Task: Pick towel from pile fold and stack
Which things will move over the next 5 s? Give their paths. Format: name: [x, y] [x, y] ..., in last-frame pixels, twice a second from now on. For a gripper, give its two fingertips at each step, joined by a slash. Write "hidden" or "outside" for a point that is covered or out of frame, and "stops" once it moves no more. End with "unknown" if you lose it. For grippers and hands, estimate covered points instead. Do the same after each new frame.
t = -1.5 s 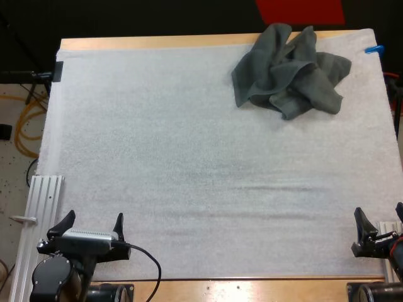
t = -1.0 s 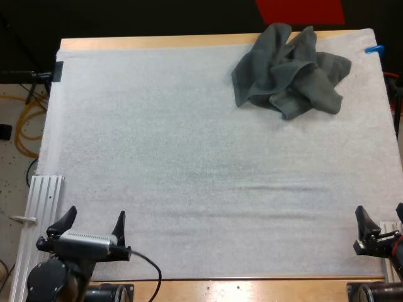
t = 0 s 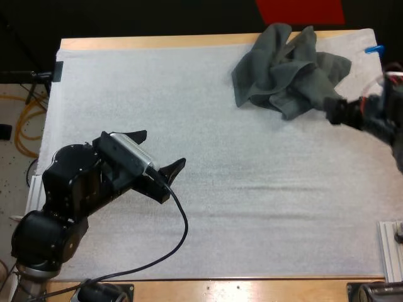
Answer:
dark grey towel: [310, 75] [322, 59] [334, 43] [346, 26] [301, 126] [240, 177] [228, 187] [228, 187] [228, 187] [228, 187] [226, 190]
robot's left gripper: [149, 138]/[183, 159] [149, 138]/[183, 158] [149, 138]/[183, 158] [151, 135]/[185, 156] [139, 166]/[173, 188] [139, 168]/[172, 190] [138, 170]/[172, 192] [137, 183]/[170, 203] [137, 186]/[170, 206] [137, 186]/[170, 206] [142, 183]/[175, 205]
robot's right gripper: [328, 103]/[362, 93] [313, 93]/[342, 89] [326, 80]/[331, 79] [369, 23]/[377, 21] [326, 123]/[332, 121] [258, 167]/[274, 153] [284, 171]/[309, 156] [266, 159]/[288, 144] [266, 163]/[281, 153] [273, 161]/[274, 161] [288, 178]/[289, 178]

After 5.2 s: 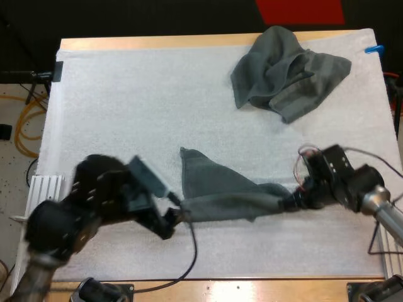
dark grey towel: [225, 191] [227, 194] [228, 196] [233, 193] [239, 189] [240, 197] [237, 212] [232, 210] [226, 190] [225, 185] [227, 185]
robot's left gripper: [160, 185]/[190, 208] [181, 184]/[209, 202] [188, 202]/[204, 208] [191, 206]/[203, 210] [196, 192]/[196, 192] [186, 166]/[187, 166] [186, 213]/[187, 213] [187, 183]/[188, 183] [191, 152]/[191, 153] [183, 115]/[207, 121] [163, 115]/[190, 124]
robot's right gripper: [298, 197]/[298, 197] [302, 206]/[302, 206] [300, 203]/[301, 203] [300, 203]/[301, 203] [303, 188]/[303, 188] [318, 147]/[319, 146] [317, 194]/[318, 194] [287, 156]/[287, 156] [272, 127]/[272, 126] [267, 115]/[293, 108] [286, 122]/[318, 110]

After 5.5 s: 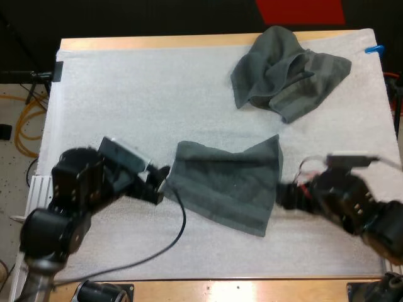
dark grey towel: [227, 185] [227, 185] [227, 186] [231, 190] [239, 199] [239, 199] [239, 196] [243, 176] [239, 186] [235, 197] [232, 205]
robot's left gripper: [138, 153]/[168, 166] [130, 185]/[160, 197] [130, 186]/[159, 197] [141, 199]/[168, 209] [173, 218]/[198, 226] [189, 218]/[210, 221] [202, 213]/[203, 213] [190, 173]/[191, 173] [171, 228]/[172, 229] [183, 216]/[184, 216] [189, 175]/[190, 175]
robot's right gripper: [278, 189]/[309, 178] [253, 230]/[277, 229] [240, 225]/[258, 227] [264, 237]/[265, 236] [277, 243]/[278, 243] [278, 243]/[279, 243] [277, 232]/[278, 231] [288, 182]/[290, 181] [284, 213]/[285, 212] [270, 189]/[271, 188] [266, 154]/[267, 154]

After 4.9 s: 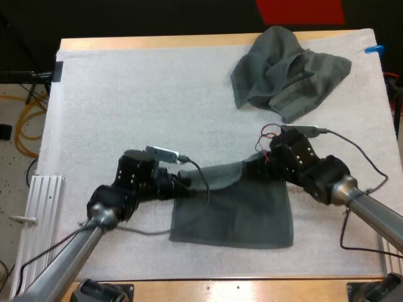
dark grey towel: [232, 206] [232, 200] [232, 197] [231, 194] stops
robot's left gripper: [190, 178]/[191, 178] [184, 163]/[185, 163] [183, 155]/[188, 154] [182, 110]/[198, 109] [147, 130]/[169, 135] [129, 177]/[164, 184] [133, 207]/[166, 212] [136, 213]/[168, 217] [138, 207]/[170, 212] stops
robot's right gripper: [265, 157]/[266, 156] [272, 154]/[273, 153] [267, 148]/[274, 147] [280, 105]/[300, 103] [304, 143]/[326, 136] [326, 193]/[351, 188] [316, 245]/[337, 243] [312, 247]/[331, 247] [301, 231]/[319, 231] [280, 236]/[297, 233] [281, 232]/[288, 230]

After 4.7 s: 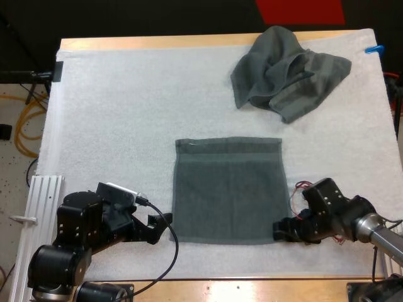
robot's left gripper: [138, 207]/[170, 212] [140, 209]/[171, 214] [160, 216]/[190, 219] [177, 229]/[206, 228] [186, 236]/[210, 232] [197, 235]/[198, 235] [186, 247]/[186, 247] [197, 216]/[198, 216] [189, 183]/[189, 183] [189, 183]/[189, 182] [186, 177]/[194, 173]
robot's right gripper: [277, 238]/[295, 233] [284, 229]/[285, 229] [293, 231]/[293, 231] [293, 231]/[294, 231] [293, 231]/[294, 231] [293, 230]/[294, 230] [298, 237]/[299, 237] [287, 220]/[287, 220] [274, 193]/[275, 193] [285, 180]/[286, 180] [279, 174]/[291, 178]

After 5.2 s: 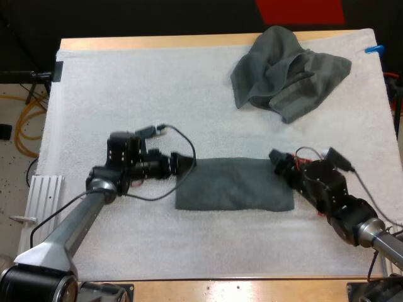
dark grey towel: [234, 184] [234, 184] [234, 184] [234, 184] [234, 184] [242, 184] [257, 182] [268, 180] [257, 181] [254, 182] [254, 182]
robot's left gripper: [186, 161]/[198, 155] [163, 146]/[186, 148] [143, 187]/[169, 193] [143, 188]/[169, 193] [147, 190]/[172, 196] [147, 190]/[172, 196] [147, 190]/[172, 196] [147, 190]/[172, 196] [148, 190]/[172, 196] [148, 189]/[173, 195] [180, 172]/[207, 172]
robot's right gripper: [273, 153]/[292, 157] [286, 156]/[309, 151] [307, 189]/[332, 182] [290, 173]/[313, 171] [273, 180]/[293, 181] [276, 184]/[284, 185] [331, 175]/[332, 175] [291, 164]/[292, 164] [251, 171]/[252, 171] [235, 167]/[260, 162] [255, 152]/[284, 139]

